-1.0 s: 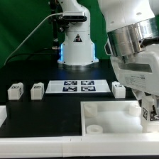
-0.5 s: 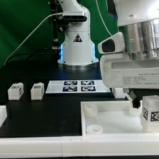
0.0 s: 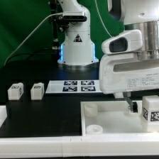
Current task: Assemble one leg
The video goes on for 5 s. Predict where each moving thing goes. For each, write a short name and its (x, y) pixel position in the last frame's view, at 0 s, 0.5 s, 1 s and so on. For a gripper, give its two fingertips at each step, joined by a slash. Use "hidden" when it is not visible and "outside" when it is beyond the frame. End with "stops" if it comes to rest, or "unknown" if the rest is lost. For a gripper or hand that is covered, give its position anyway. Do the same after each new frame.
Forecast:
white table leg with tags: (152, 114) (152, 114) (151, 114) (152, 114) (153, 114) (153, 114) (153, 114) (153, 114) (145, 114) (140, 114) (140, 114)
white square tabletop: (120, 120) (120, 120) (120, 120) (120, 120) (120, 120) (120, 120) (120, 120) (120, 120) (115, 119) (112, 119) (112, 119)
gripper: (138, 111)/outside (144, 110)/outside (146, 110)/outside (151, 109)/(158, 114) (155, 108)/(158, 115) (148, 107)/outside (139, 110)/outside (141, 110)/outside (141, 110)/(157, 112) (136, 109)/(150, 113) (130, 105)/(157, 111)

